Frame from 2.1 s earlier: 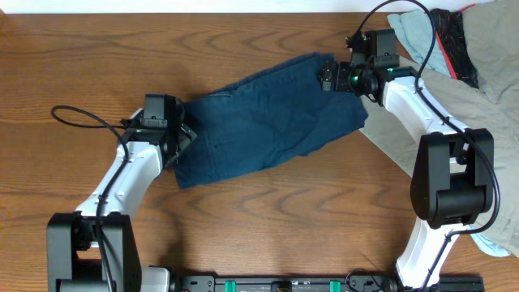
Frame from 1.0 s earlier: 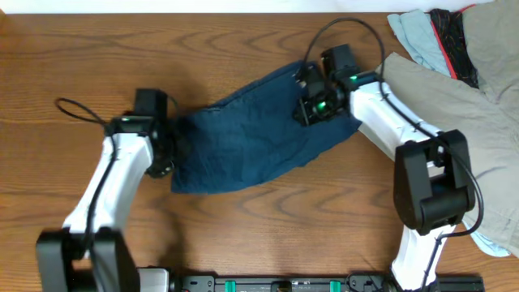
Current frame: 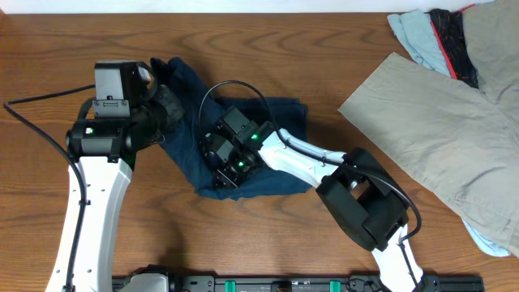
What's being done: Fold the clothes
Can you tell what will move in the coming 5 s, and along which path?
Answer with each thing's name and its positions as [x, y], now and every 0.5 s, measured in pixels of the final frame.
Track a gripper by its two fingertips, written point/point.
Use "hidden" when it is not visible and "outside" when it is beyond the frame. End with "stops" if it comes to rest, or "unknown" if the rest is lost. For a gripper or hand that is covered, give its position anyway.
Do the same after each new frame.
navy blue shorts: [232, 141] [237, 142] [252, 144] [262, 146] [265, 147] [265, 147] [257, 140] [224, 128] [174, 125] [124, 121] [94, 119]
robot's left gripper: [178, 109]/[179, 108] [186, 116]/[187, 115] [233, 123]/[234, 123] [274, 125]/[276, 124] [244, 115]/[256, 109] [202, 126]/[232, 111] [231, 117]/[232, 116] [134, 85]/[135, 84] [35, 140]/[46, 104] [113, 117]/[136, 90] [179, 147]/[215, 139]
robot's right gripper: [216, 184]/[223, 176] [279, 134]/[289, 130] [302, 156]/[311, 152] [301, 157]/[313, 153] [341, 133]/[358, 131] [336, 113]/[354, 111] [331, 119]/[350, 117] [332, 121]/[350, 119] [331, 119]/[351, 117] [321, 103]/[356, 102] [367, 101]/[404, 108]

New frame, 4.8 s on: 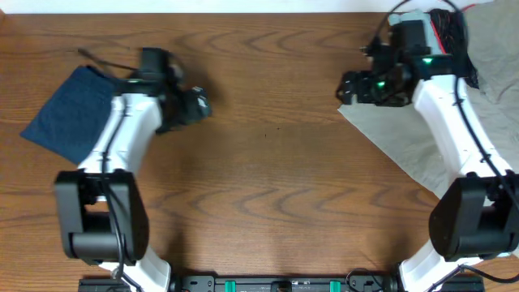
robot's left gripper: [177, 125]/[211, 113] [159, 164]/[198, 153] [140, 154]/[184, 146] [128, 185]/[176, 179] [128, 185]/[176, 179] [128, 185]/[176, 179] [128, 185]/[176, 180] [128, 185]/[176, 180] [128, 185]/[176, 180] [128, 185]/[176, 180] [118, 190]/[168, 184]
robot's right gripper: [341, 94]/[377, 97] [376, 110]/[414, 117] [386, 114]/[428, 119] [397, 167]/[445, 171] [395, 187]/[443, 191] [397, 187]/[447, 191] [389, 179]/[439, 176] [381, 160]/[426, 160] [376, 163]/[421, 162] stops

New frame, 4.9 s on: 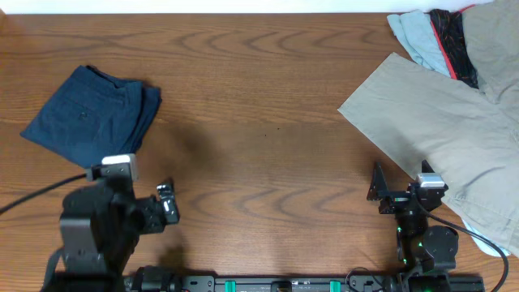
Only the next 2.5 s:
robot's left gripper: [124, 187]/[172, 181] [125, 198]/[171, 192] [133, 162]/[175, 158] [141, 167]/[182, 164] stops

